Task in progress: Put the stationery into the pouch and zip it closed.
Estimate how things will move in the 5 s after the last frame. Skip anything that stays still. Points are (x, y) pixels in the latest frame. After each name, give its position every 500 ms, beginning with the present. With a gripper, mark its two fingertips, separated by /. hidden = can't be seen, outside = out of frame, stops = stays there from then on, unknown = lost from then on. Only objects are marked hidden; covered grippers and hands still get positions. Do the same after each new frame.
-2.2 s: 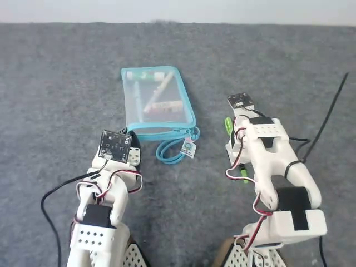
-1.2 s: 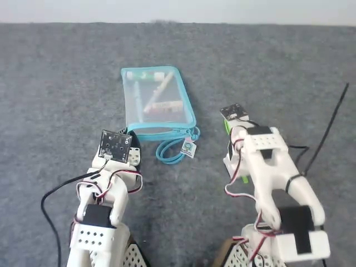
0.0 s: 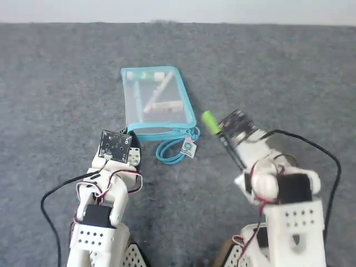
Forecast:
green and black marker: (229, 147) (196, 156) (186, 142) (176, 153) (170, 142) (165, 131) (164, 127) (163, 122) stops
green and white glue stick: (145, 76) (145, 76) (145, 76) (145, 76) (145, 76) (144, 76) (139, 76) (133, 77) stops
light blue pen: (139, 103) (139, 103) (139, 103) (139, 103) (139, 103) (139, 104) (141, 106) (143, 109) stops
white eraser: (167, 107) (167, 107) (167, 107) (167, 107) (167, 107) (167, 107) hidden hidden (171, 100) stops
left gripper: (127, 127)/(131, 130) (127, 127)/(131, 130) (127, 127)/(131, 130) (128, 127)/(132, 130) (129, 127)/(133, 130) (132, 128)/(136, 131) (142, 133)/(146, 135) (153, 138)/(156, 139) (152, 137)/(155, 139) (137, 130)/(140, 132) (134, 128)/(137, 129)
right gripper: (228, 151)/(234, 148) (196, 160)/(201, 156) (187, 147)/(192, 143) (179, 158)/(184, 154) (172, 147)/(177, 143) (167, 136)/(172, 132) (165, 130)/(171, 125) (163, 123)/(171, 117) (171, 123)/(183, 115) (198, 142)/(212, 133) (202, 140)/(216, 132)

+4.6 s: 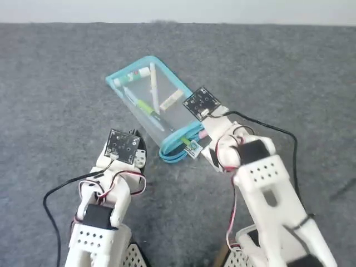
blue mesh zipper pouch: (157, 102) (157, 102) (157, 102) (157, 101) (158, 101) (160, 103) (158, 105) (157, 107) (159, 114) (160, 122) (158, 122)
green and black marker: (163, 121) (163, 121) (163, 121) (163, 121) (164, 120) (164, 120) (157, 119) (150, 119) (147, 120) (145, 118) (143, 113)
green and white glue stick: (132, 77) (132, 77) (132, 77) (131, 76) (131, 77) (132, 79) (134, 81) (136, 84) (144, 88) (155, 93) (155, 93)
light blue pen: (144, 109) (144, 109) (144, 109) (143, 109) (144, 108) (145, 109) (142, 111) (140, 112) (139, 115) (140, 116) (138, 114)
pale pink pen: (155, 89) (155, 89) (155, 89) (154, 88) (154, 88) (155, 89) (155, 92) (156, 95) (158, 102) (162, 112) (163, 112)
white eraser: (171, 100) (171, 100) (171, 100) (171, 99) (172, 98) (172, 98) (167, 97) (163, 96) (160, 95) hidden (172, 108)
left gripper: (134, 129)/(137, 130) (134, 128)/(137, 129) (134, 126)/(137, 128) (133, 126)/(137, 127) (133, 126)/(137, 127) (133, 126)/(139, 128) (131, 126)/(144, 131) (129, 127)/(148, 133) (126, 126)/(149, 137) (123, 124)/(140, 137) (122, 123)/(131, 132)
right gripper: (204, 146)/(217, 137) (201, 139)/(216, 131) (198, 132)/(214, 126) (197, 126)/(211, 122) (199, 123)/(207, 121) (203, 123)/(208, 121) (201, 121)/(206, 118) (200, 119)/(205, 116) (195, 128)/(200, 125) (189, 149)/(194, 145) (187, 170)/(199, 157)

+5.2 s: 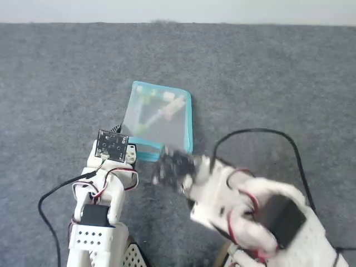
blue mesh zipper pouch: (157, 122) (157, 122) (157, 122) (157, 122) (157, 122) (155, 121) (151, 121) (148, 121) (145, 120) (142, 118) (142, 117)
green and black marker: (143, 112) (143, 112) (143, 112) (143, 112) (143, 112) (142, 112) (140, 115) (138, 118) (136, 119) (133, 117) (132, 116)
green and white glue stick: (155, 93) (155, 93) (155, 93) (155, 93) (155, 93) (153, 94) (144, 98) (135, 101) (131, 102) (130, 102) (129, 100)
light blue pen: (138, 113) (138, 113) (138, 113) (138, 113) (138, 113) (137, 113) (135, 116) (134, 119) (132, 120) (129, 119) (128, 118)
pale pink pen: (164, 112) (164, 112) (164, 112) (164, 112) (163, 112) (162, 112) (157, 113) (151, 113) (147, 113) (144, 111) (143, 109)
white eraser: (171, 108) (171, 108) (171, 108) (171, 108) (171, 109) (169, 109) (163, 109) (157, 109) (152, 107) (149, 104) (148, 102)
left gripper: (121, 123)/(129, 131) (121, 123)/(129, 131) (121, 123)/(129, 131) (121, 123)/(128, 131) (120, 123)/(128, 131) (118, 123)/(128, 131) (114, 123)/(131, 130) (110, 123)/(135, 129) (111, 123)/(132, 130) stops
right gripper: (186, 181)/(203, 161) (184, 167)/(207, 141) (180, 159)/(203, 130) (178, 156)/(196, 132) (178, 152)/(191, 137) (179, 148)/(186, 141) (180, 144)/(186, 137) (181, 139)/(187, 134) (178, 142)/(188, 131) (174, 152)/(188, 131) (170, 159)/(181, 129)

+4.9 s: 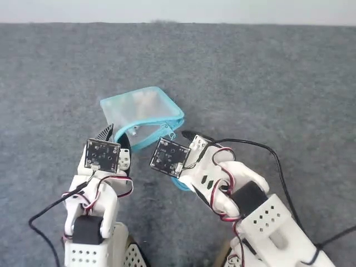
blue mesh zipper pouch: (142, 117) (142, 117) (142, 117) (142, 117) (149, 103) (158, 85) (151, 93) (145, 100) (136, 103) (125, 101) (121, 103)
green and black marker: (132, 116) (132, 116) (132, 116) (134, 116) (151, 105) (168, 94) (159, 100) (152, 103) (144, 103) (137, 101) (135, 102)
green and white glue stick: (129, 100) (129, 100) (129, 100) (129, 99) (137, 84) (145, 66) (142, 72) (139, 76) (138, 80) (139, 82) (137, 83)
light blue pen: (128, 118) (128, 118) (128, 118) (130, 117) (145, 104) (161, 89) (153, 96) (147, 101) (139, 102) (130, 100) (128, 102)
pale pink pen: (143, 109) (143, 109) (143, 109) (144, 109) (155, 98) (167, 86) (159, 93) (154, 97) (148, 99) (140, 99) (139, 100)
white eraser: (148, 102) (148, 102) (148, 102) (148, 102) hidden hidden hidden hidden hidden (148, 90) (146, 90)
left gripper: (113, 123)/(125, 132) (113, 123)/(125, 132) (113, 123)/(125, 132) (114, 124)/(128, 133) (113, 126)/(141, 136) (121, 133)/(162, 143) (143, 133)/(177, 154) (141, 132)/(159, 144) (128, 130)/(135, 132) (110, 126)/(119, 128) (109, 127)/(118, 129)
right gripper: (170, 162)/(181, 132) (167, 148)/(182, 118) (164, 135)/(176, 109) (161, 129)/(168, 115) (174, 122)/(179, 117) (183, 117)/(188, 113) (171, 126)/(176, 121) (165, 130)/(170, 125) (166, 131)/(171, 127) (175, 130)/(181, 125) (171, 129)/(179, 118)

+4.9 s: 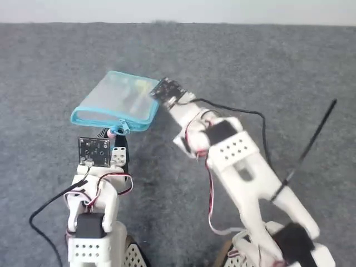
blue mesh zipper pouch: (121, 103) (121, 103) (121, 102) (122, 100) (123, 98) (133, 96) (142, 96) (143, 96) (143, 96) (143, 96) (148, 95)
green and black marker: (135, 102) (135, 102) (135, 101) (136, 100) (136, 99) (144, 96) (153, 94) (155, 93) (155, 93) (155, 93) (161, 92)
green and white glue stick: (137, 83) (137, 83) (137, 83) (138, 82) (138, 81) (140, 77) (143, 74) (145, 75) (145, 75) (145, 75) (149, 74)
light blue pen: (128, 102) (128, 102) (129, 101) (129, 100) (129, 99) (135, 97) (140, 97) (141, 97) (141, 97) (141, 97) (148, 95)
pale pink pen: (139, 100) (139, 100) (139, 100) (140, 99) (140, 98) (147, 94) (154, 91) (156, 91) (156, 91) (156, 91) (162, 90)
white eraser: (146, 90) (146, 90) (147, 90) (148, 89) (149, 88) hidden (161, 82) (161, 82) (161, 82) (161, 82) hidden
right gripper: (176, 127)/(182, 120) (153, 134)/(163, 111) (143, 133)/(154, 109) (142, 127)/(151, 111) (141, 122)/(148, 113) (157, 120)/(162, 115) (197, 117)/(202, 113) (205, 117)/(212, 112) (185, 119)/(194, 111) (165, 121)/(176, 110) (167, 118)/(177, 106)

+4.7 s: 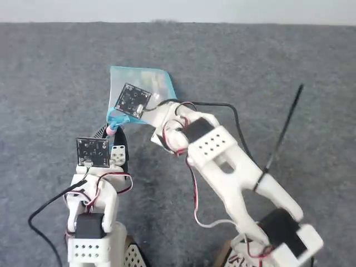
blue mesh zipper pouch: (142, 96) (152, 94) (161, 92) (173, 90) (185, 98) (189, 110) stops
green and black marker: (155, 93) (164, 91) (174, 90) (184, 89) (190, 96) (190, 106) stops
green and white glue stick: (145, 75) (151, 73) (158, 72) (167, 70) (174, 71) (171, 76) stops
light blue pen: (141, 97) (152, 94) (163, 92) (175, 91) (184, 98) (183, 109) stops
pale pink pen: (156, 91) (166, 89) (176, 87) (187, 86) (197, 90) (198, 97) stops
white eraser: (161, 82) hidden hidden hidden hidden (201, 82) stops
left gripper: (107, 123)/(119, 126) (111, 123)/(122, 126) (115, 123)/(125, 127) (123, 125)/(134, 128) (132, 128)/(149, 132) (129, 129)/(155, 134) (123, 125)/(150, 129) (123, 123)/(150, 126) (124, 130)/(150, 133) (125, 160)/(151, 164) (126, 167)/(151, 171)
right gripper: (157, 122)/(169, 109) (173, 115)/(182, 105) (190, 107)/(196, 100) (204, 106)/(209, 101) (210, 115)/(217, 110) (213, 128)/(224, 122) (230, 144)/(242, 139) (243, 159)/(254, 154) (259, 179)/(269, 175) (292, 199)/(300, 200) (269, 192)/(278, 191)

